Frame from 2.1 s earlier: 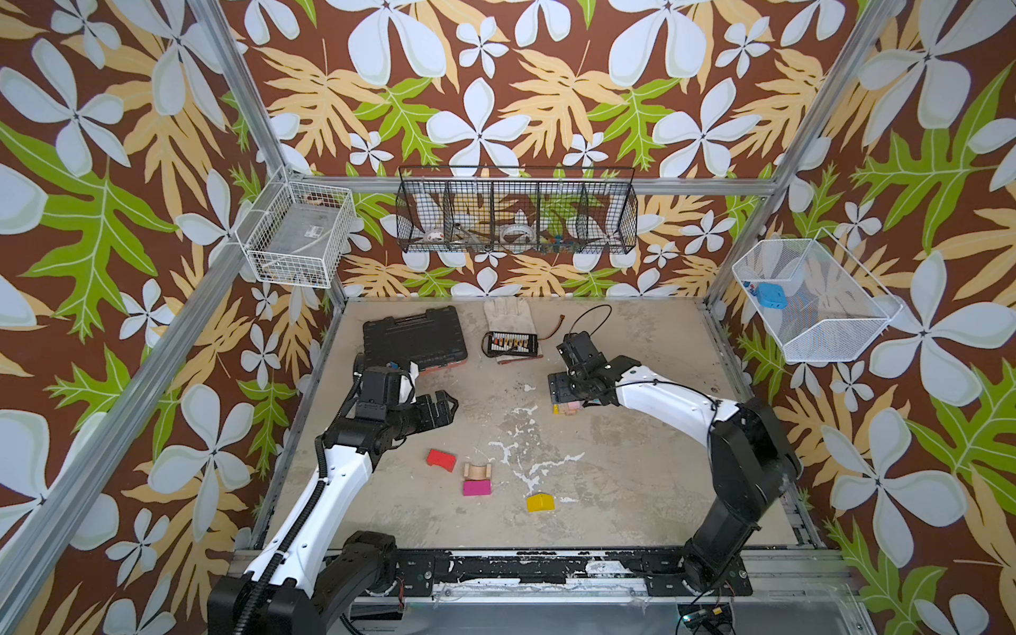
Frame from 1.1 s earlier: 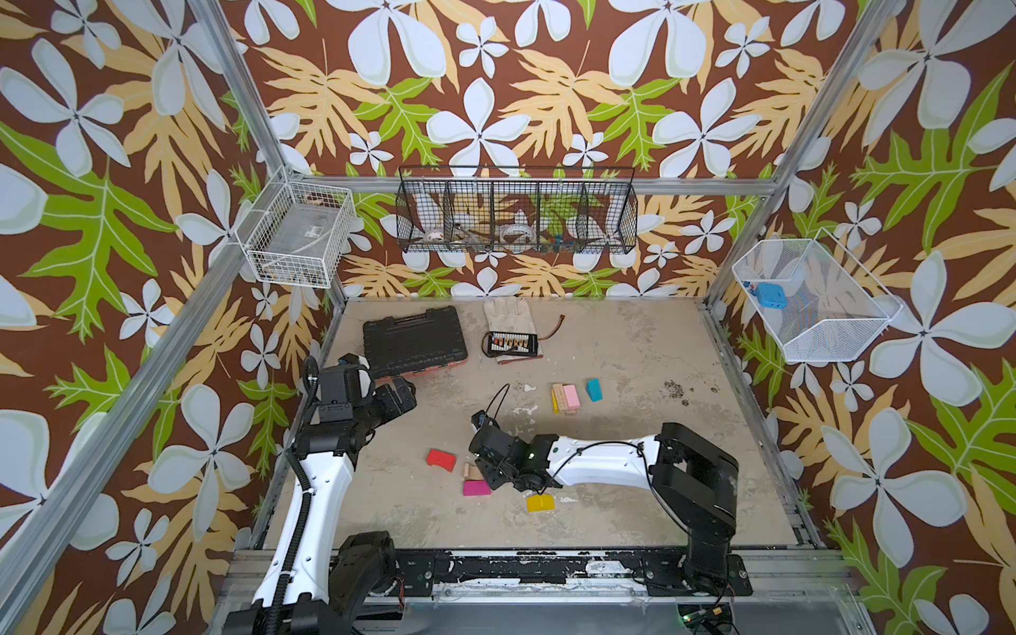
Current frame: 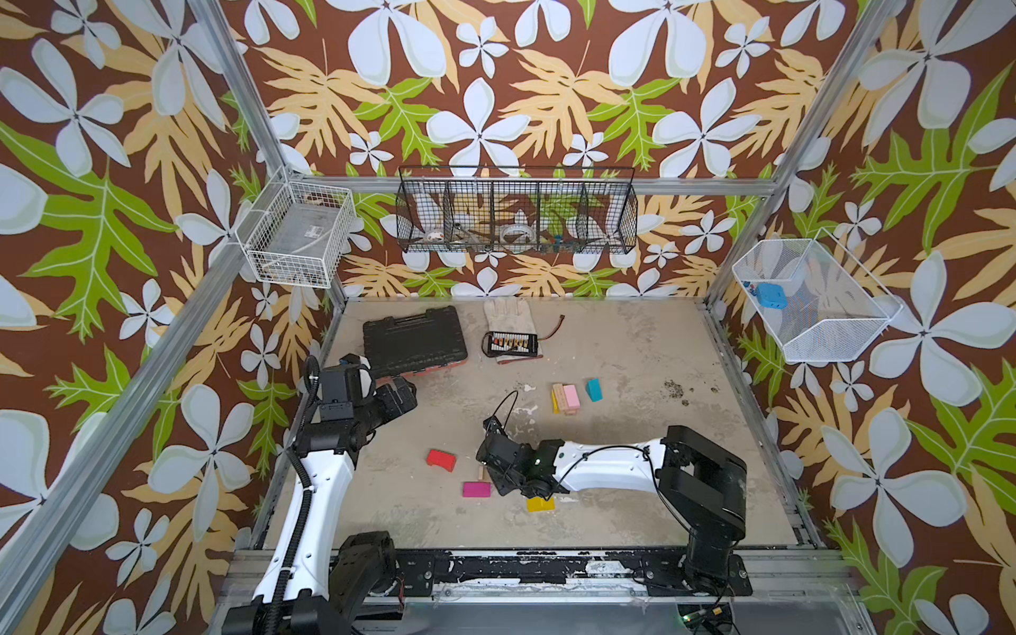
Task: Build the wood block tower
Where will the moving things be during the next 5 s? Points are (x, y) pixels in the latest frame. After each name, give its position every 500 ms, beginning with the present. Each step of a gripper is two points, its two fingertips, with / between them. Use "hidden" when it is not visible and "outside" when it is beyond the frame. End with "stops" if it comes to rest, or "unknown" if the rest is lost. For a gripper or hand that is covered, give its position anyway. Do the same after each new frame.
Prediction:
natural wood block: (491, 471) hidden hidden (530, 389) (551, 384) (565, 382) stops
robot's left gripper: (379, 407)/(414, 388) (379, 407)/(414, 388) (384, 412)/(418, 393) (408, 411)/(443, 398) (419, 415)/(452, 402) stops
robot's right gripper: (494, 470)/(511, 460) (500, 474)/(511, 467) (501, 467)/(504, 465) (517, 422)/(519, 421) (562, 364)/(564, 363) (569, 374)/(571, 374) (571, 382)/(573, 381) (570, 382)/(572, 382) (571, 379)/(573, 379) (571, 378)/(573, 377) (569, 375)/(590, 375)

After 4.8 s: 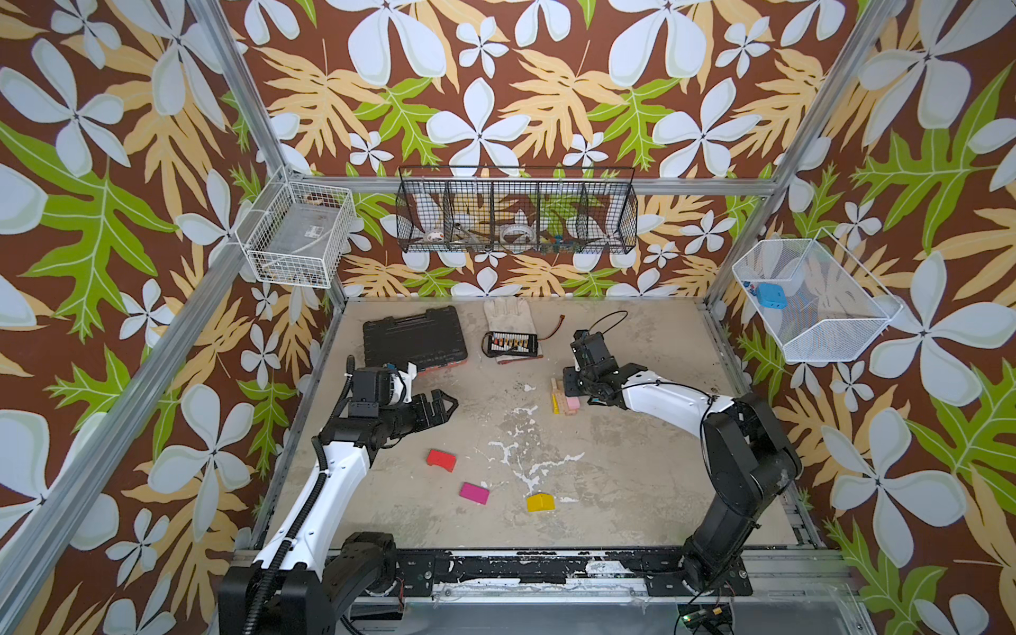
red block: (441, 459) (441, 459) (441, 459) (440, 460) (446, 459) (494, 444) (527, 440) (543, 439) (547, 438) hidden hidden
robot's left gripper: (426, 415)/(457, 403) (401, 405)/(436, 391) (368, 399)/(407, 381) stops
robot's right gripper: (565, 379)/(581, 377) (524, 398)/(558, 384) (441, 466)/(462, 438) (437, 474)/(451, 453) (451, 468)/(457, 458) (503, 449)/(510, 440) (530, 452)/(538, 445) (545, 457)/(560, 446) (557, 449)/(583, 437) (536, 437)/(574, 431) (533, 438)/(566, 433)

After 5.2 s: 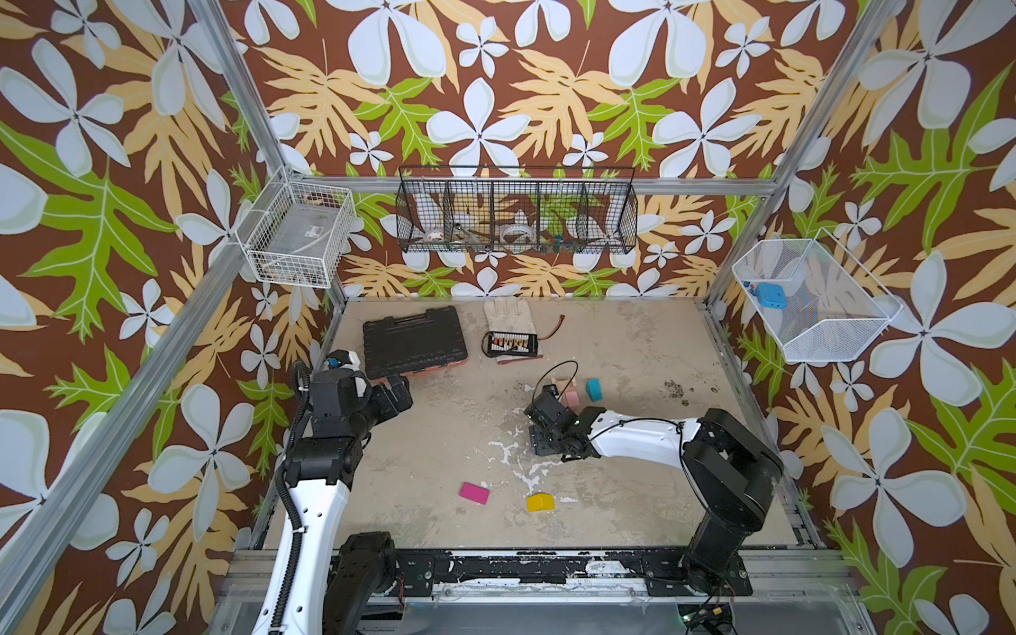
robot's right gripper: (535, 439)/(564, 435) (545, 437)/(560, 435) (560, 392)/(582, 389) (557, 392)/(578, 388) (557, 396)/(577, 392) (555, 397)/(575, 393) (556, 397)/(576, 393) (556, 397)/(577, 392) (552, 398)/(582, 392) (561, 398)/(596, 391) (531, 460)/(557, 438)

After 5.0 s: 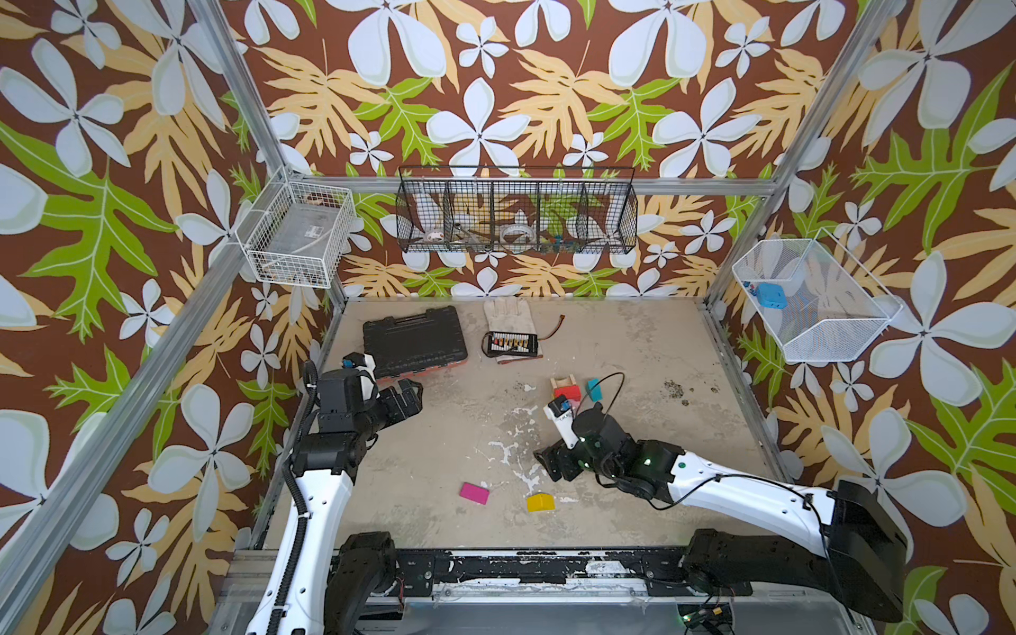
magenta block: (473, 492) (473, 492) (460, 505) (459, 506) hidden hidden hidden hidden hidden (522, 459) hidden
robot's right gripper: (535, 454)/(562, 434) (482, 485)/(499, 462) (468, 501)/(484, 476) (452, 513)/(473, 486) (456, 508)/(469, 494) (485, 486)/(493, 480) (515, 443)/(523, 438) (514, 465)/(522, 458) (525, 466)/(545, 450) (517, 464)/(549, 446) (508, 460)/(537, 445)

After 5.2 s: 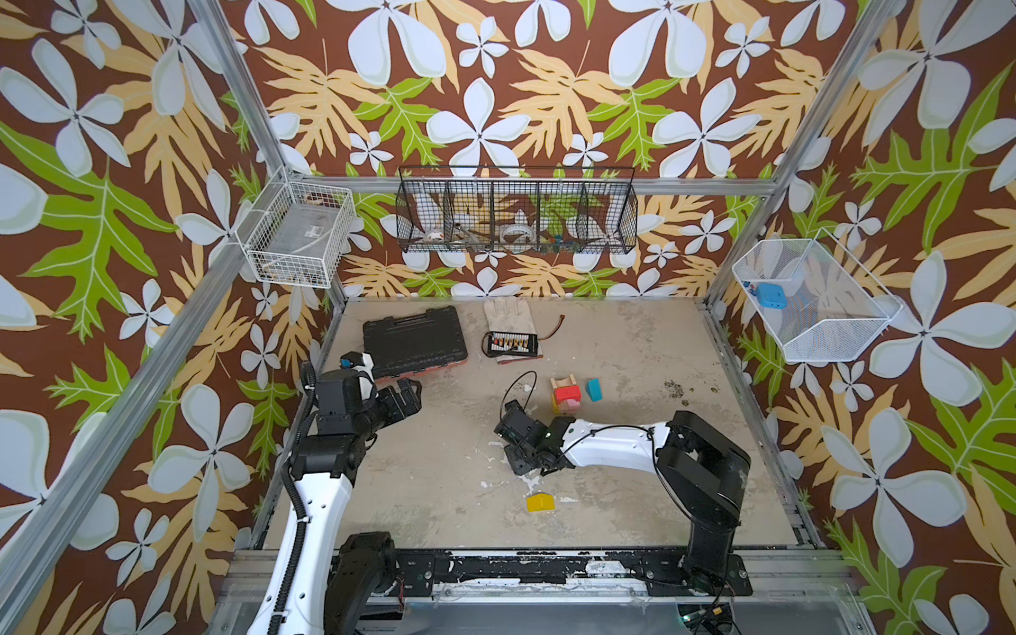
robot's left gripper: (384, 401)/(420, 385) (383, 400)/(419, 385) (431, 407)/(460, 401) stops
robot's right gripper: (513, 457)/(536, 446) (511, 414)/(531, 405) (543, 371)/(563, 365) (552, 378)/(571, 373) (558, 382)/(577, 377) (555, 380)/(574, 375) (553, 381)/(572, 377) (551, 381)/(573, 376) (552, 382)/(574, 377) (550, 383)/(576, 377) (574, 371)/(605, 367)

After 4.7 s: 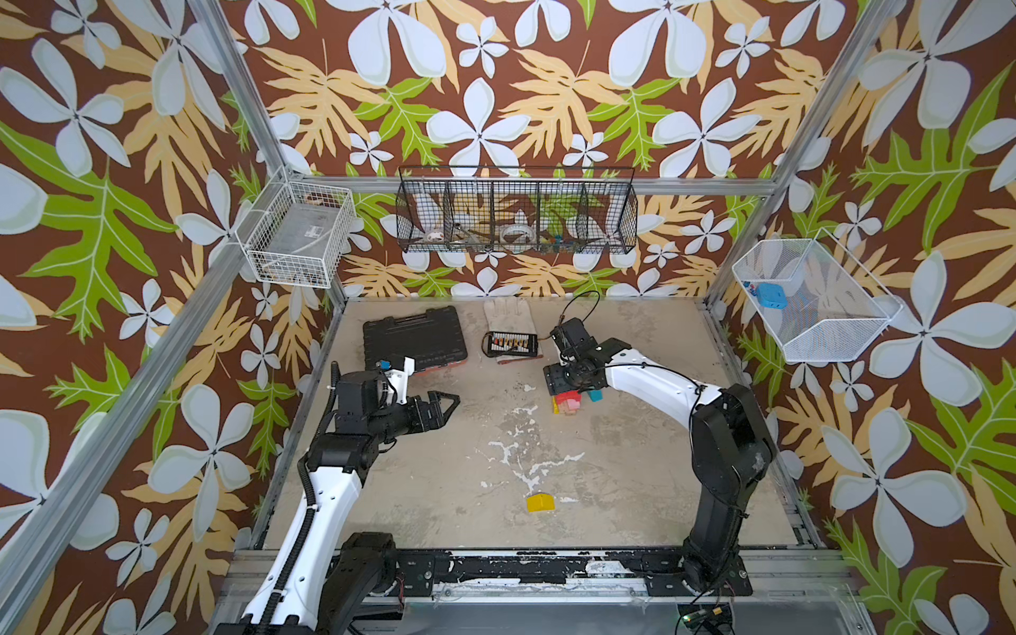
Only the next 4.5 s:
teal block: (594, 389) (594, 389) (594, 389) (594, 389) (594, 390) (600, 389) (606, 386) hidden (535, 406) hidden
robot's right gripper: (549, 383)/(578, 376) (606, 371)/(636, 374) (593, 381)/(619, 385) (584, 381)/(608, 384) (585, 382)/(600, 383) (591, 384)/(601, 385) (604, 373)/(614, 374) (590, 369)/(600, 369) (522, 401)/(530, 394) (499, 433)/(506, 425)

